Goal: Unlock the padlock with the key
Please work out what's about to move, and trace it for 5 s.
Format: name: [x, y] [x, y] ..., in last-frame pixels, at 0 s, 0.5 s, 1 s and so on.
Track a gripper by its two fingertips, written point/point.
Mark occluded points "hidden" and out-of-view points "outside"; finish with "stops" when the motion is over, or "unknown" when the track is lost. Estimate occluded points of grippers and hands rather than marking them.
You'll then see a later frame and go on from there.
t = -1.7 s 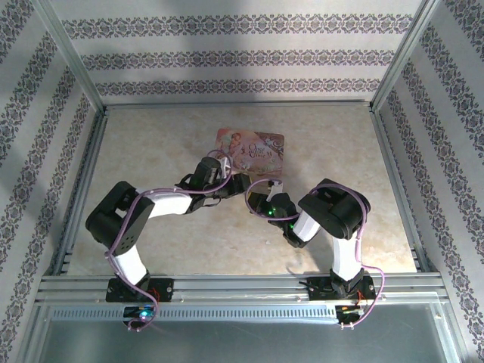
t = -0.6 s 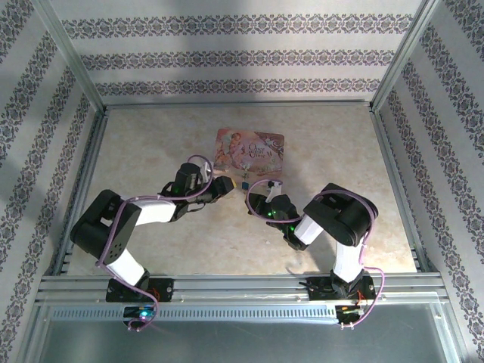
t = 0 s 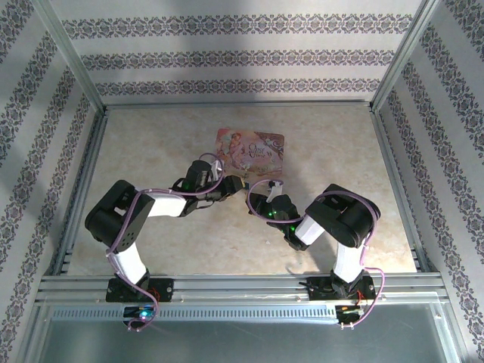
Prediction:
robot's left gripper: [238, 189]/[244, 185] [242, 187]/[248, 183] [245, 185]/[248, 183] [247, 185]/[248, 184] [246, 184]/[247, 184] [244, 187]/[244, 187] stops
robot's right gripper: [248, 194]/[248, 194] [248, 194]/[248, 194] [248, 194]/[248, 194] [250, 194]/[252, 195] [254, 191]/[266, 189] [258, 197]/[274, 181] [257, 207]/[266, 185] [253, 211]/[258, 194] [251, 206]/[254, 195] [248, 202]/[251, 192] [247, 200]/[249, 193]

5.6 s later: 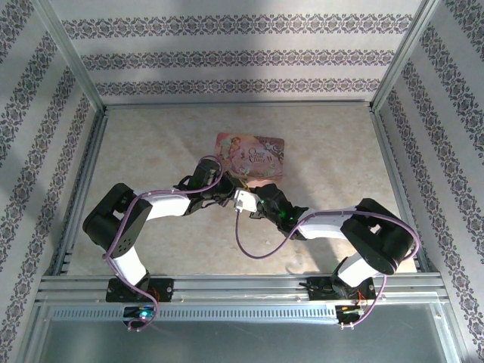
robot's left gripper: [244, 187]/[244, 187] [244, 184]/[244, 184] [245, 182]/[245, 182] [245, 181]/[245, 181] [245, 182]/[245, 182] [247, 187]/[247, 187] [245, 190]/[247, 189] [235, 195]/[241, 190] [198, 170]/[213, 161] [211, 165]/[223, 157] [214, 171]/[226, 164]
robot's right gripper: [247, 193]/[248, 192] [249, 189]/[249, 189] [248, 187]/[248, 187] [247, 188]/[247, 188] [246, 189]/[249, 187] [250, 187]/[265, 180] [268, 181]/[286, 176] [271, 182]/[292, 178] [281, 173]/[300, 178] [270, 164]/[287, 172] [265, 154]/[281, 161]

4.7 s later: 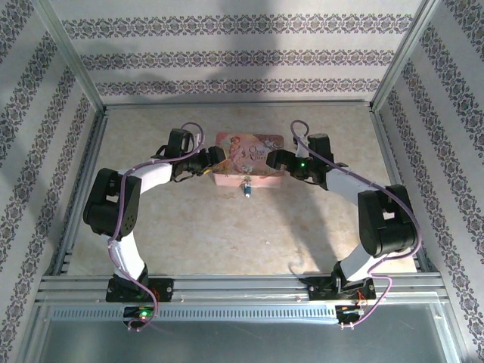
robot's left gripper: [214, 166]/[226, 158] [214, 176]/[226, 169] [205, 161]/[217, 156] [225, 156]/[237, 152] stops
robot's right gripper: [267, 160]/[283, 168] [265, 153]/[282, 160] [268, 175]/[284, 177] [251, 189]/[262, 191] [251, 190]/[257, 191] [250, 189]/[254, 190] [249, 187]/[250, 188] [252, 188]/[252, 188] [254, 190]/[254, 190] [256, 190]/[256, 190] [252, 190]/[261, 193]

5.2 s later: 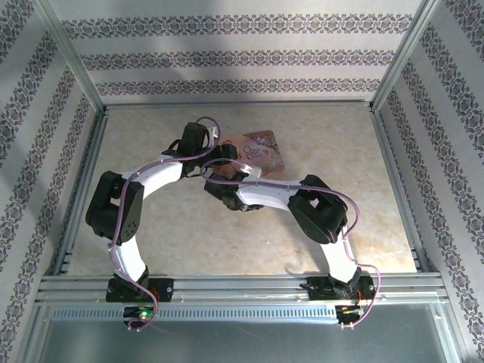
small blue padlock: hidden hidden [249, 188] [249, 188] [249, 188] [249, 186] [250, 185] [251, 183] [252, 180] [256, 179] [262, 179]
small silver key: hidden hidden [246, 195] [246, 194] [246, 194] [246, 193] [247, 191] [248, 189] [249, 186] [254, 184] [261, 184]
robot's right gripper: [248, 191]/[262, 195] [240, 194]/[261, 198] [257, 187]/[271, 192] [253, 190]/[261, 192] [253, 189]/[258, 191] [252, 185]/[256, 187] [250, 182]/[251, 183] [252, 182]/[252, 182] [254, 179]/[254, 179] [258, 176]/[258, 176] [271, 175]/[271, 175]

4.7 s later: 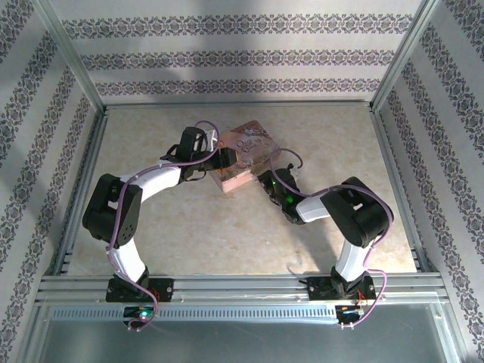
small blue padlock: [259, 178] [265, 180] [271, 181] [276, 182] [278, 182] [271, 194] [260, 208] [249, 222] stops
small silver key: [257, 184] [263, 184] [268, 185] [274, 186] [276, 188] [269, 203] [259, 216] [248, 229] [246, 232] [248, 231] [250, 231]
robot's left gripper: [225, 160]/[235, 158] [224, 160]/[235, 157] [212, 158]/[227, 154] [179, 168]/[200, 164] [163, 179]/[187, 176] [153, 179]/[178, 174] stops
robot's right gripper: [264, 174]/[264, 174] [274, 171]/[274, 171] [282, 169]/[282, 169] [279, 171]/[279, 171] [281, 177]/[281, 177] [272, 191]/[272, 191] [253, 214]/[253, 214] [248, 221]/[248, 221] [248, 222]/[248, 222] [250, 219]/[253, 221] [255, 218]/[261, 220]

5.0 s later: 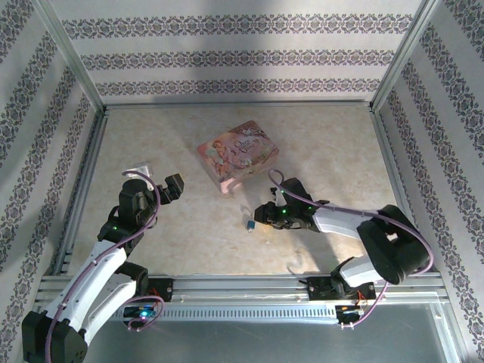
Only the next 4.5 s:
robot's left gripper: [152, 181]/[177, 176] [148, 180]/[174, 175] [135, 178]/[162, 171] [129, 182]/[157, 174] [129, 182]/[157, 175] [127, 180]/[156, 173] [128, 184]/[156, 176] [124, 183]/[151, 175] [130, 174]/[157, 169] [138, 175]/[164, 173]
robot's right gripper: [254, 218]/[261, 220] [272, 202]/[283, 204] [297, 185]/[316, 188] [312, 177]/[336, 182] [322, 176]/[348, 182] [322, 172]/[348, 177] [319, 169]/[345, 172] [318, 163]/[343, 165] stops

